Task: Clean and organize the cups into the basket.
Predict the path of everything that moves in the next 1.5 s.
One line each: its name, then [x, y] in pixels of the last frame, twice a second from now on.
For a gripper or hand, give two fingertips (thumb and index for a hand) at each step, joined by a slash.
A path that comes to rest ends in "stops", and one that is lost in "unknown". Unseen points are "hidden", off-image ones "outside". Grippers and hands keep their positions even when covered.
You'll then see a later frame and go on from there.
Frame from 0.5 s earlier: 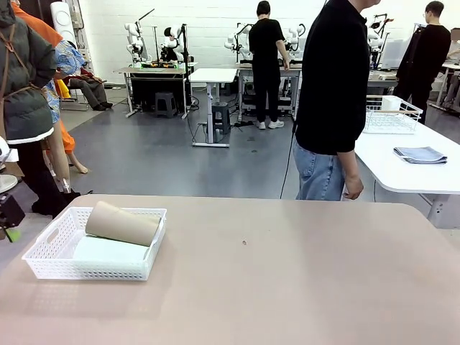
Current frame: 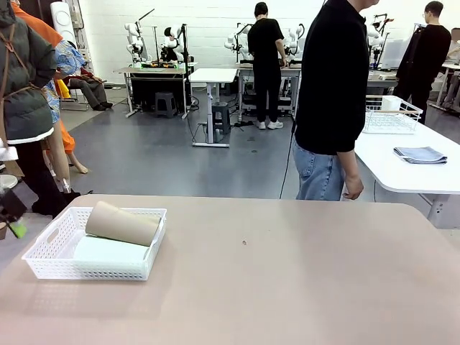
person's hand: [356, 197]/[345, 196] [355, 198]/[343, 197] [347, 198]/[335, 197] [341, 197]/[329, 196]
robot's left gripper: [19, 236]/outside outside outside outside

